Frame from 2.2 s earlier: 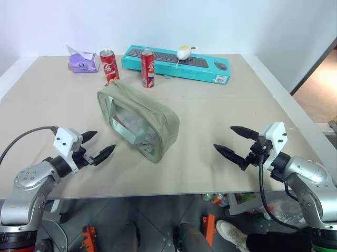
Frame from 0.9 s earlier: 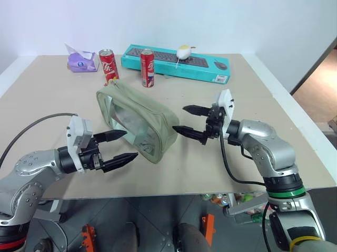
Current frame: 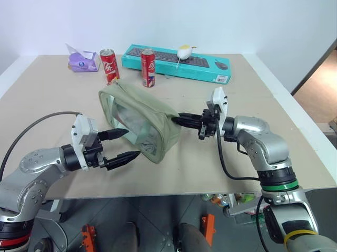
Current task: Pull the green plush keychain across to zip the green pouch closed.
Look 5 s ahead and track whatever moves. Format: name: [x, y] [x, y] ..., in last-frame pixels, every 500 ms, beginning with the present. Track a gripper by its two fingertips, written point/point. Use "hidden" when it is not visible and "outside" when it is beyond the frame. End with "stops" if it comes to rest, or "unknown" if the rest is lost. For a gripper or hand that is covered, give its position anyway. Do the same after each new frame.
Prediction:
green zip pouch: [140, 120] [156, 109] [158, 110] [158, 110] [159, 110] [158, 112] [159, 119] [162, 121] [165, 121] stops
green plush keychain: hidden hidden [125, 82] [125, 82] [125, 82] [122, 86] [116, 99] [112, 110] [117, 107] [120, 105] [120, 106]
left gripper: [129, 131]/[141, 152] [133, 130]/[145, 151] [134, 129]/[146, 150] [136, 125]/[148, 146] [136, 121]/[150, 140] [136, 121]/[149, 140] [136, 121]/[149, 140] [134, 120]/[147, 139] [130, 114]/[144, 131] [121, 107]/[136, 121] [104, 100]/[117, 112]
right gripper: [175, 114]/[171, 119] [191, 89]/[188, 98] [203, 80]/[194, 97] [208, 81]/[192, 99] [193, 101]/[180, 116] [189, 107]/[184, 111] [195, 105]/[190, 109] [202, 100]/[198, 105] [203, 107]/[200, 111] [204, 112]/[201, 116] [203, 113]/[200, 118]

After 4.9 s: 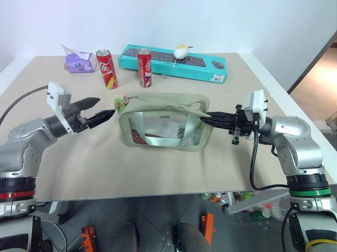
green plush keychain: [120, 106] [121, 106] [122, 102] [122, 97] [145, 75] [163, 92] [158, 97] stops
left gripper: [101, 99]/[115, 110] [115, 104]/[125, 119] [120, 103]/[127, 112] [124, 101]/[127, 104] [144, 83]/[147, 86] [158, 97]/[160, 106] [147, 92]/[149, 113] [132, 100]/[140, 121] [130, 111]/[136, 119] [132, 112]/[135, 115] [134, 114]/[137, 116]
right gripper: [203, 113]/[200, 118] [204, 114]/[201, 119] [206, 115]/[202, 120] [206, 115]/[203, 120] [207, 114]/[204, 119] [207, 113]/[204, 119] [206, 114]/[203, 119] [205, 114]/[202, 119] [205, 113]/[201, 119] [207, 111]/[204, 122] [194, 100]/[187, 116]

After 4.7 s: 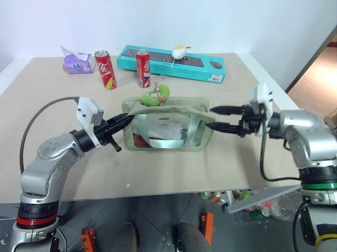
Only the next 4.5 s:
green zip pouch: [168, 123] [172, 124] [174, 125] [175, 124] [179, 120] [179, 117] [179, 114] [179, 115] stops
green plush keychain: [156, 96] [159, 97] [162, 96] [166, 87] [183, 74] [217, 72] [244, 80] [235, 116] [226, 123] [222, 130]
left gripper: [132, 113]/[135, 115] [135, 115]/[138, 117] [138, 115]/[140, 118] [139, 113]/[141, 115] [142, 108]/[145, 110] [142, 106]/[144, 108] [141, 103]/[144, 106] [141, 103]/[144, 105] [135, 101]/[144, 106] [117, 116]/[133, 126]
right gripper: [210, 110]/[205, 124] [183, 94]/[175, 110] [166, 86]/[159, 97] [168, 83]/[166, 85] [185, 70]/[185, 72] [220, 69]/[219, 71] [247, 78]/[246, 80] [235, 114]/[233, 117] [237, 114]/[227, 119] [240, 120]/[226, 133]

